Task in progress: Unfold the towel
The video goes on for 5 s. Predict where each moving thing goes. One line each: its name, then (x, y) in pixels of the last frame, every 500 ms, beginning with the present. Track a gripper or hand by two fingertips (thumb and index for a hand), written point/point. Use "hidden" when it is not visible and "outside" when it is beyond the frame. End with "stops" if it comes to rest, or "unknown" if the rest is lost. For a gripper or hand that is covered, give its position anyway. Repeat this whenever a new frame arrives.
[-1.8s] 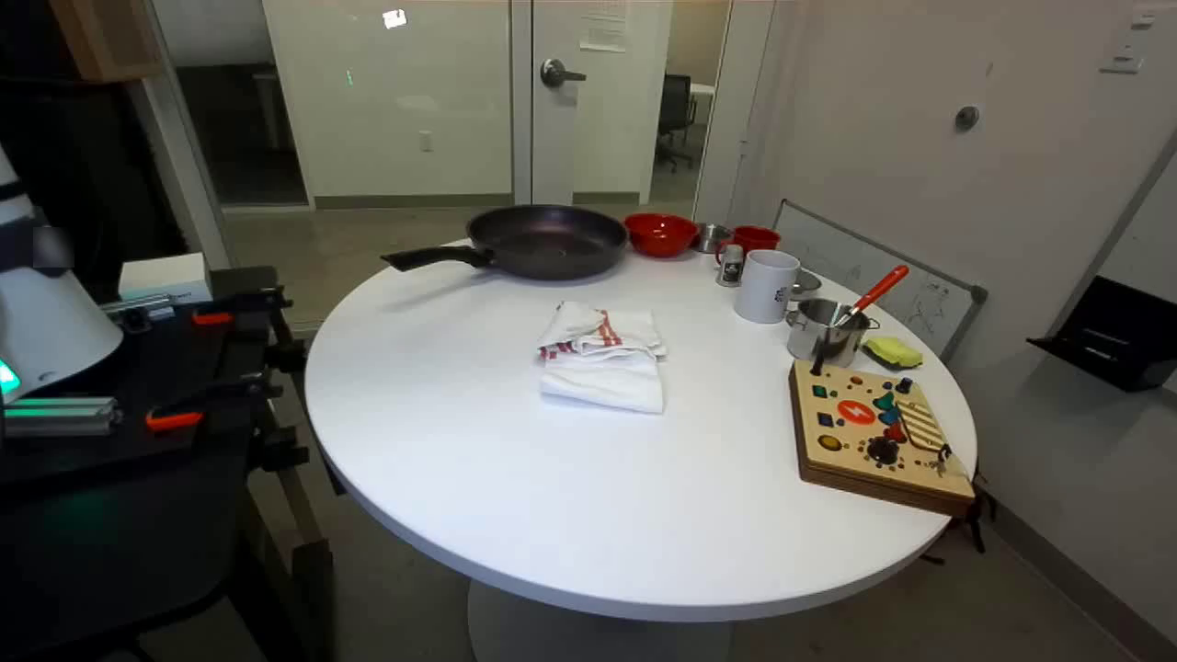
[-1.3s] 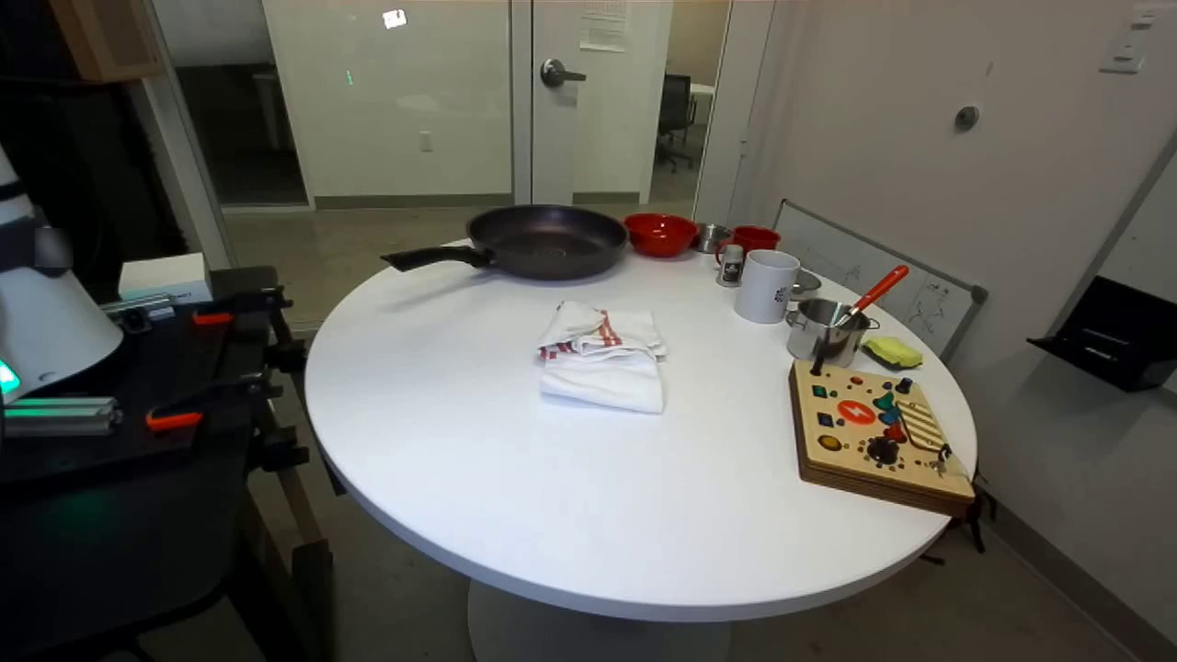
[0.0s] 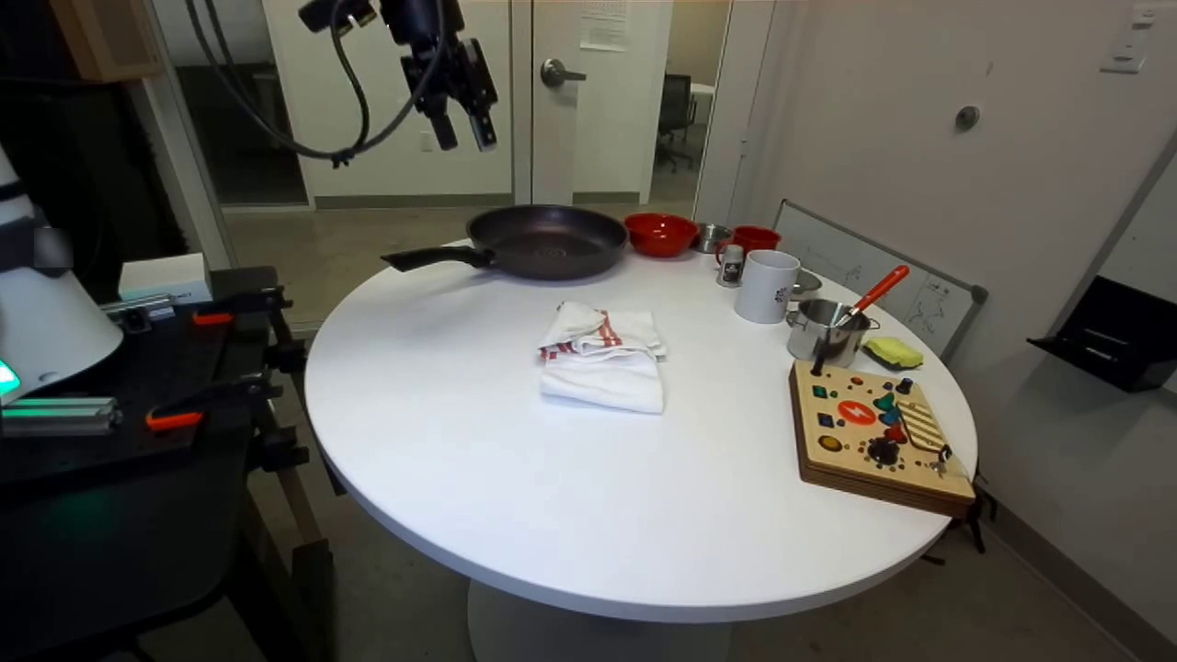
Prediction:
gripper: (490, 147)/(454, 147) (522, 261)/(500, 246) (541, 331)/(530, 305) (591, 296)/(571, 277) (578, 307)/(558, 284) (552, 323)/(532, 295) (545, 325)/(518, 302) (548, 333)/(517, 313) (577, 344)/(545, 323) (585, 341)/(561, 327) (579, 329)/(574, 326)

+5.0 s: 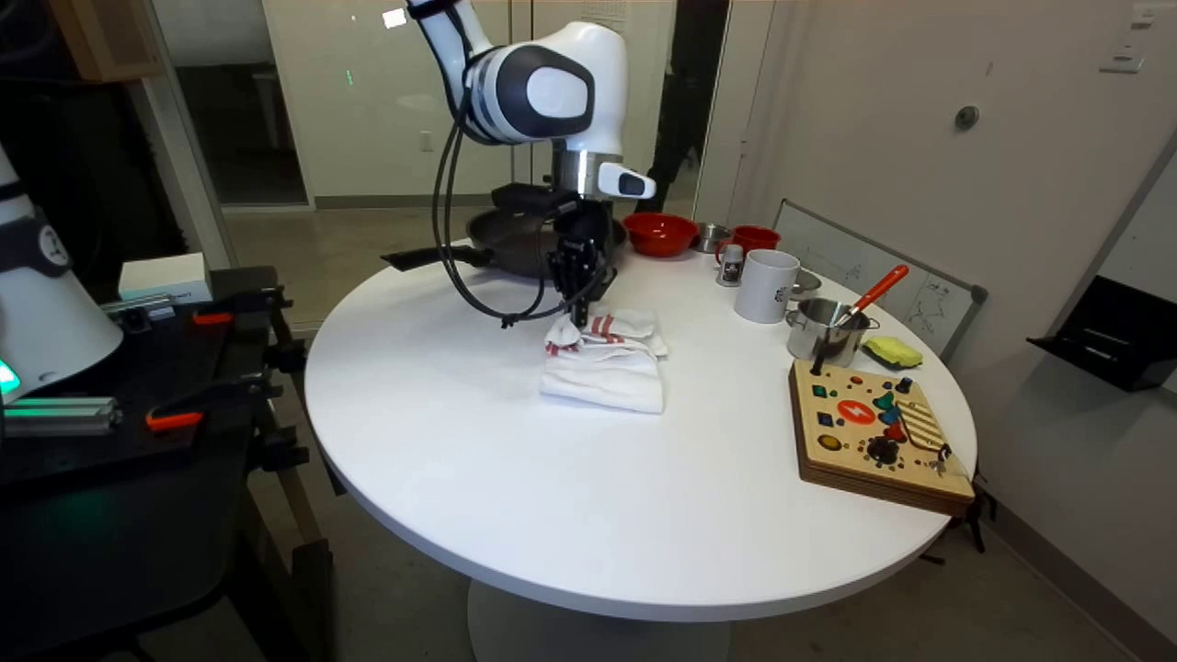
white towel with red stripes: (603, 359) (594, 308) (590, 287) (570, 292) (564, 303) (559, 314) (555, 322) stops
gripper: (579, 329)/(574, 326) (605, 236)/(599, 236) (597, 215)/(591, 216) (571, 230)/(565, 231) (553, 250)/(547, 251) (560, 246)/(537, 250) (559, 244)/(528, 248) (548, 251)/(523, 252) (566, 265)/(507, 259) (555, 274)/(503, 262) (558, 287)/(518, 275)

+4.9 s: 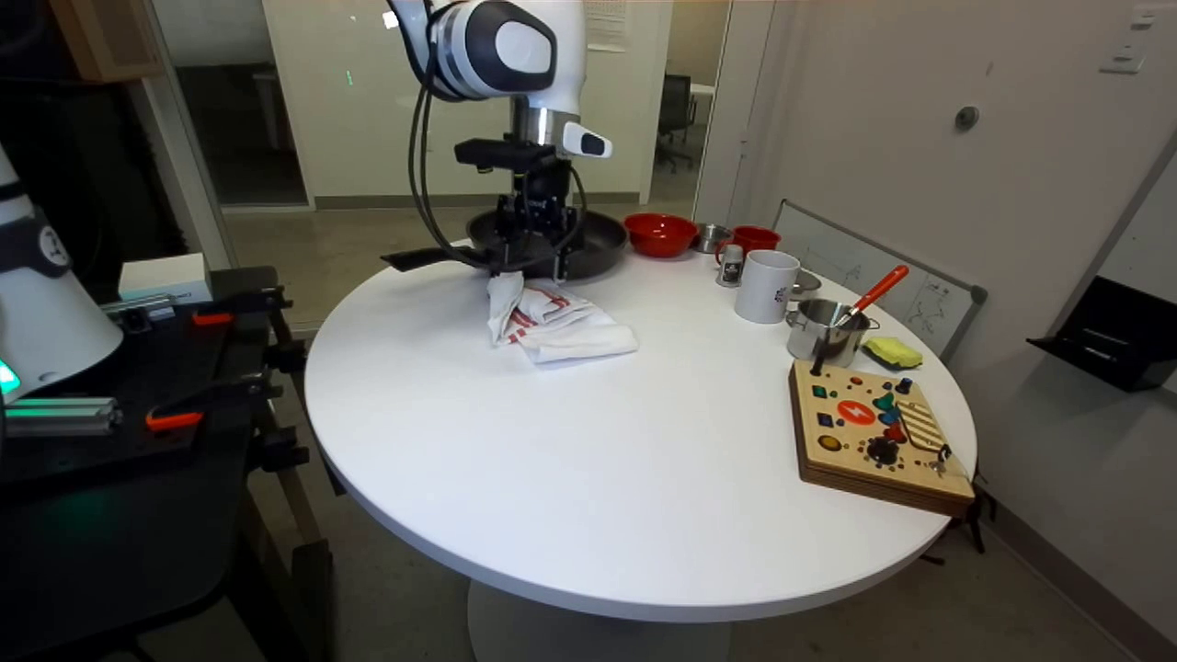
gripper: (560, 281)/(515, 270) (543, 297)/(515, 282) (529, 279)/(498, 255) (516, 280)/(482, 257) (504, 281)/(485, 270) (505, 282)/(490, 276) (518, 277)/(479, 265) (526, 276)/(481, 266) (525, 276)/(481, 266) (522, 284)/(480, 275) (512, 295)/(488, 289)

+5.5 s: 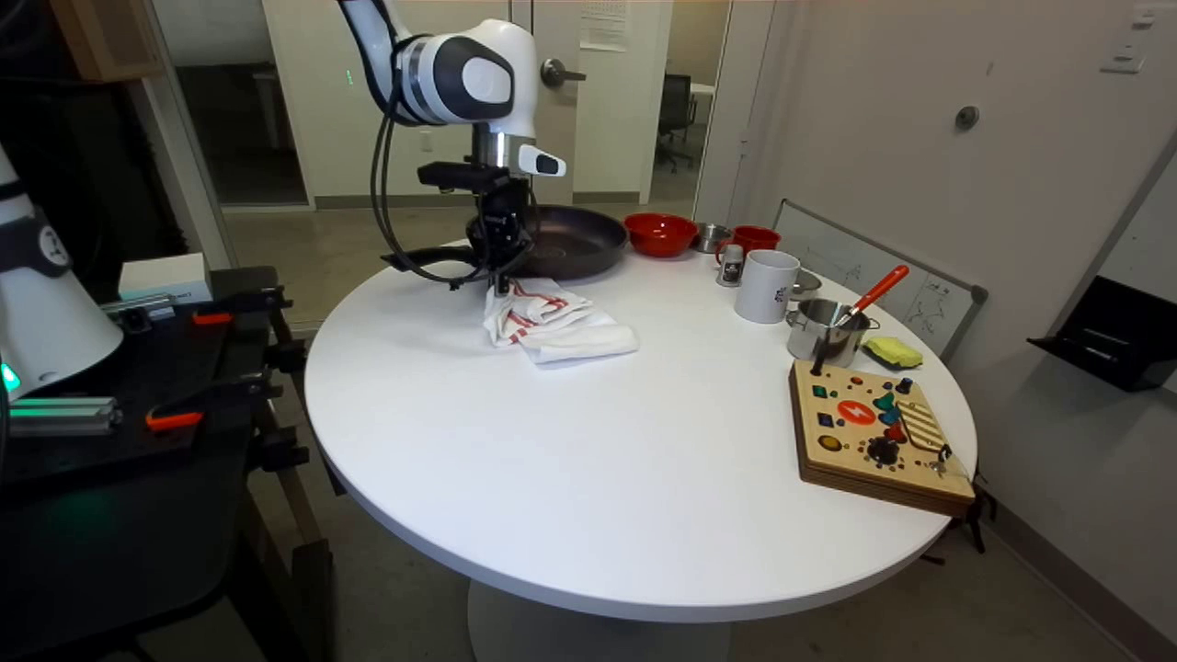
white towel with red stripes: (554, 324) (570, 331) (575, 335) (564, 339) (548, 340) (538, 345) stops
gripper: (502, 295)/(500, 295) (519, 290)/(517, 289) (534, 277)/(532, 277) (527, 270)/(525, 271) (512, 266)/(508, 267) (514, 256)/(506, 259) (511, 245)/(509, 245) (512, 258)/(497, 259) (530, 300)/(507, 291) (522, 311)/(515, 306) (512, 306)/(511, 305)

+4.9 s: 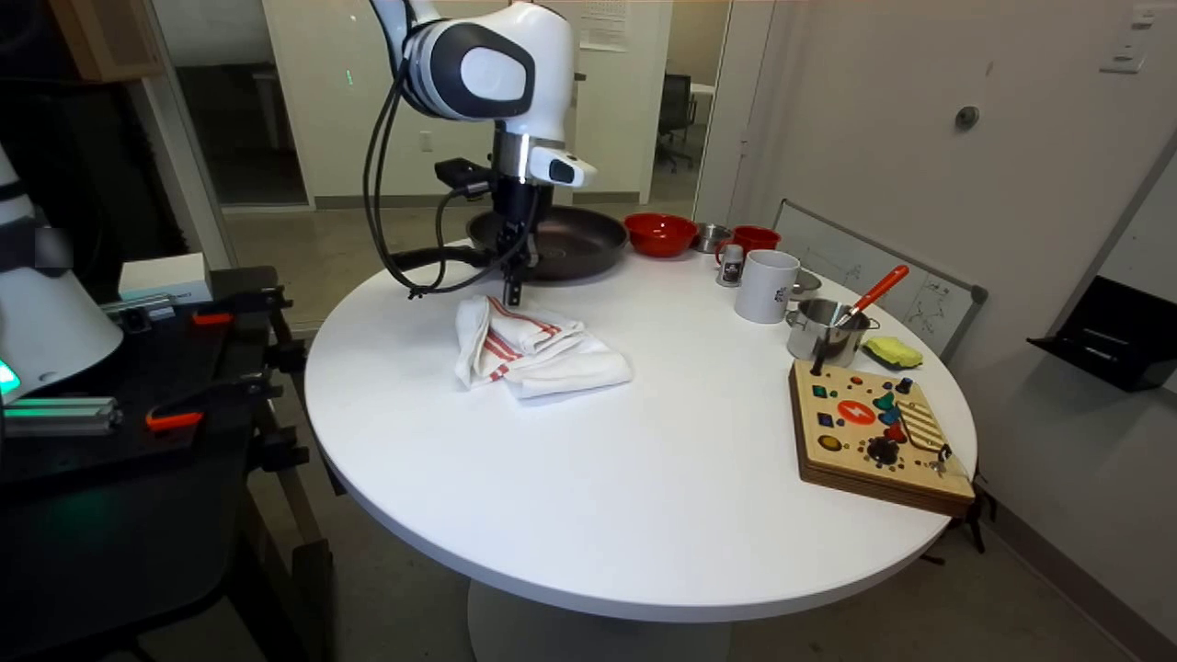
gripper: (513, 307)/(513, 306) (510, 306)/(509, 305) (500, 309)/(500, 308) (483, 313)/(482, 312) (473, 302)/(473, 301) (467, 297)/(466, 295) (451, 298)/(450, 297) (444, 311)/(443, 310) (423, 312)/(423, 311) (394, 305)/(393, 304) (420, 299)/(418, 297)

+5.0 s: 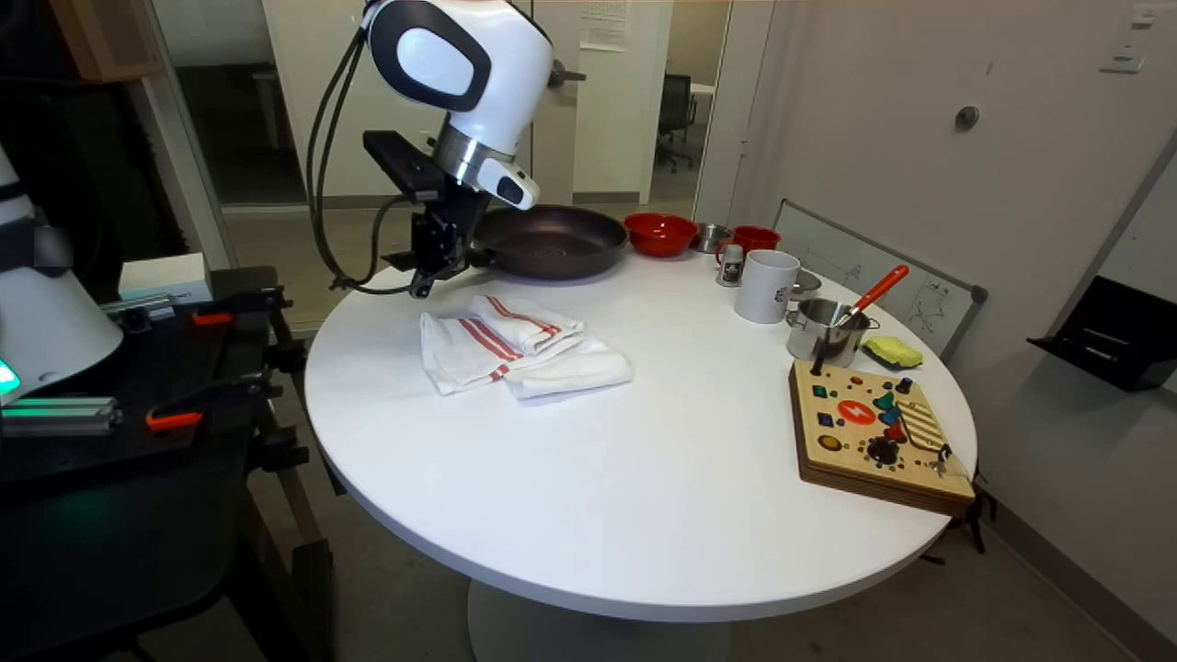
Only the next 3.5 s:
human hand: outside outside outside outside outside outside (90, 202)/(107, 208) (134, 196)/(152, 203)
gripper: (420, 299)/(418, 297) (447, 318)/(446, 316) (453, 333)/(452, 331) (444, 329)/(443, 328) (447, 315)/(446, 314) (516, 281)/(515, 280) (553, 271)/(552, 270) (578, 279)/(577, 279)

